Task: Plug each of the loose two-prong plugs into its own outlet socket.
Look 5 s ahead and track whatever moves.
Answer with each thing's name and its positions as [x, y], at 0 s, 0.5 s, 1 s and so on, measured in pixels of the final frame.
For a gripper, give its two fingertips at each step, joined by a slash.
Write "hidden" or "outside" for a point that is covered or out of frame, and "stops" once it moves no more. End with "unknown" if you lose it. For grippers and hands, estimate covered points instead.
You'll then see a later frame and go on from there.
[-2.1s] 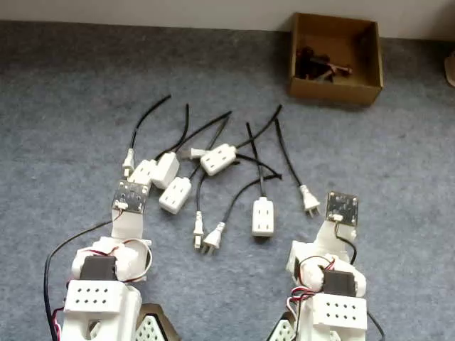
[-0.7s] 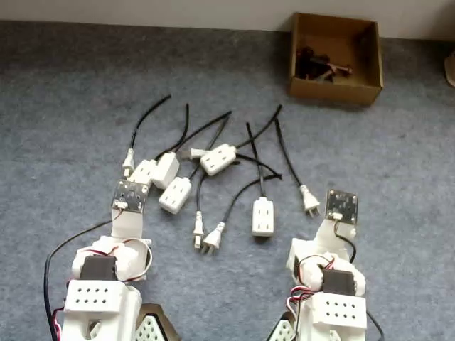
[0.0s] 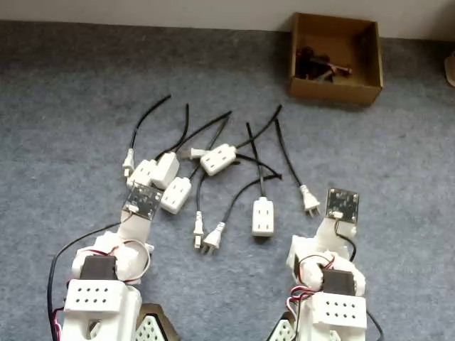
white outlet socket with black cord: [183, 184] [183, 184] [183, 184] [183, 184] [183, 184] [183, 184] [183, 184] [183, 184] [204, 193] [226, 203] [222, 200]
white outlet socket with black cord: [227, 153] [227, 153] [227, 153] [227, 153] [227, 153] [227, 153] [227, 153] [227, 153] [244, 162] [260, 172] [262, 172]
white two-prong plug with curved black cord: [201, 208] [201, 208] [201, 208] [201, 208] [201, 208] [201, 208] [201, 208] [201, 208] [217, 223] [234, 238] [233, 238]
white two-prong plug with curved black cord: [227, 217] [227, 217] [227, 217] [227, 217] [227, 217] [227, 217] [227, 217] [227, 217] [237, 227] [247, 238] [249, 240]
white two-prong plug with curved black cord: [219, 156] [219, 156] [219, 156] [219, 156] [219, 156] [219, 156] [219, 156] [219, 156] [224, 157] [229, 158] [228, 157]
left gripper: [123, 244]/[129, 247] [117, 233]/[123, 235] [108, 216]/[116, 218] [123, 205]/[134, 209] [152, 197]/[168, 205] [163, 190]/[191, 205] [161, 195]/[191, 212] [164, 194]/[186, 210] [186, 199]/[206, 217] [209, 205]/[227, 224] [204, 201]/[222, 221]

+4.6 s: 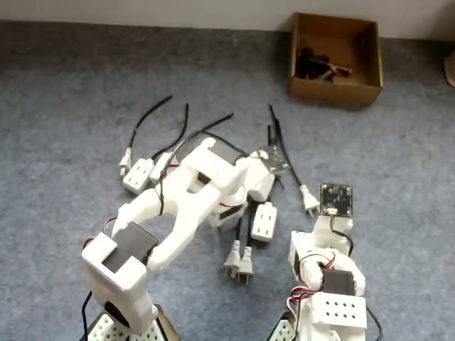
white outlet socket with black cord: [230, 205] [220, 199] [211, 186] [215, 183] [218, 186] [208, 178] [177, 146] [181, 144] [203, 169] [211, 177] [213, 181]
white two-prong plug with curved black cord: [230, 158] [227, 157] [224, 155] [224, 151] [224, 149] [219, 145] [197, 124] [193, 116] stops
left gripper: [213, 206]/[231, 226] [202, 200]/[219, 220] [191, 189]/[210, 206] [196, 186]/[214, 203] [198, 189]/[216, 206] [189, 183]/[207, 199] [161, 153]/[181, 165] [165, 153]/[184, 165] [183, 175]/[202, 190] [191, 183]/[209, 199] [193, 186]/[211, 203]

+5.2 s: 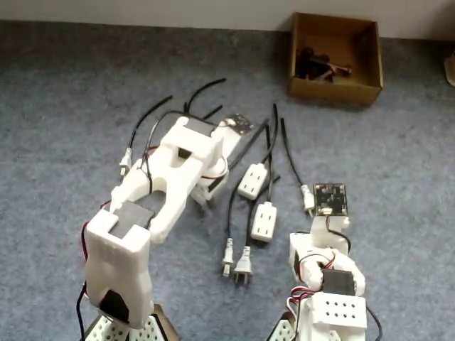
white outlet socket with black cord: [215, 185] [222, 172] [226, 164] [230, 161] stops
left gripper: [195, 190]/[212, 207] [203, 176]/[220, 194] [208, 168]/[225, 185] [211, 163]/[230, 181] [213, 159]/[234, 176] [211, 154]/[233, 171] [203, 161]/[223, 176] [165, 187]/[184, 199] [150, 209]/[171, 221] [149, 216]/[170, 226] [150, 217]/[171, 227]
right gripper: [316, 245]/[322, 245] [316, 245]/[322, 245] [316, 245]/[322, 245] [316, 245]/[322, 245] [316, 245]/[322, 245] [316, 245]/[322, 245] [316, 245]/[322, 245] [323, 243]/[329, 244] [329, 217]/[335, 218] [333, 203]/[340, 204] [323, 203]/[333, 202]

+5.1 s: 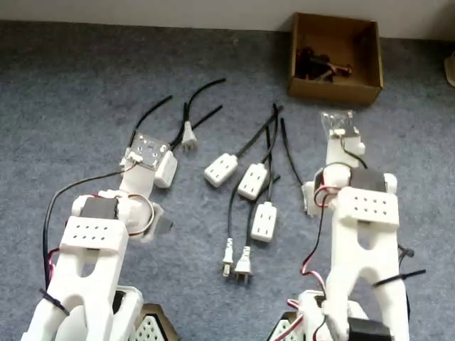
white two-prong plug with straight black cord: [299, 177] hidden hidden hidden hidden hidden [299, 177] [299, 177] [300, 176] [300, 175] [295, 165]
left gripper: [150, 217]/[171, 227] [147, 215]/[168, 225] [143, 213]/[165, 222] [140, 212]/[162, 220] stops
right gripper: [320, 203]/[331, 202] [313, 202]/[328, 199] [306, 201]/[325, 196] [299, 200]/[322, 193] [298, 199]/[322, 191] [299, 198]/[322, 191] [300, 198]/[322, 191] [301, 196]/[320, 191] [302, 195]/[317, 191] [304, 194]/[314, 191] [299, 183]/[309, 180]

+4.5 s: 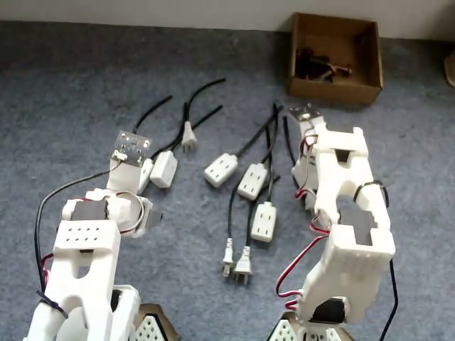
white two-prong plug with straight black cord: [300, 175] [295, 165] [290, 154] [272, 159] [259, 152] [271, 129] [280, 126] [294, 122] [287, 133] [265, 136] [259, 134]
left gripper: [140, 212]/[162, 220] [140, 209]/[162, 217] [141, 207]/[163, 215] [143, 202]/[165, 210] [149, 199]/[170, 208] [156, 197]/[177, 206] [168, 191]/[189, 201] [172, 181]/[191, 192] [190, 181]/[206, 197] [200, 184]/[210, 193] [209, 178]/[218, 187]
right gripper: [304, 194]/[314, 191] [299, 183]/[309, 180] [295, 173]/[305, 169] [277, 179]/[287, 174] [261, 175]/[271, 172] [265, 156]/[277, 155] [270, 149]/[282, 150] [273, 139]/[285, 141] [268, 146]/[279, 149] [247, 152]/[258, 154] [238, 151]/[250, 151]

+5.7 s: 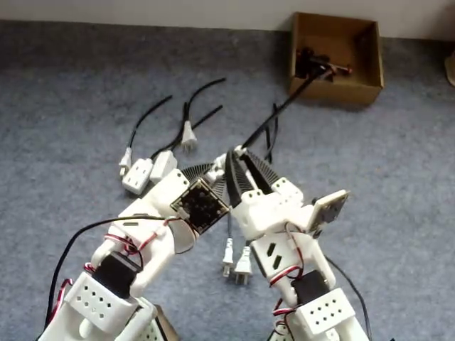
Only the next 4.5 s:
left gripper: [214, 164]/[225, 177] [214, 164]/[218, 169] [212, 163]/[223, 173] [209, 162]/[228, 177] [210, 163]/[227, 177] [212, 165]/[222, 172] [218, 171]/[222, 174] [223, 172]/[226, 176] [222, 167]/[226, 170] [222, 168]/[226, 173]

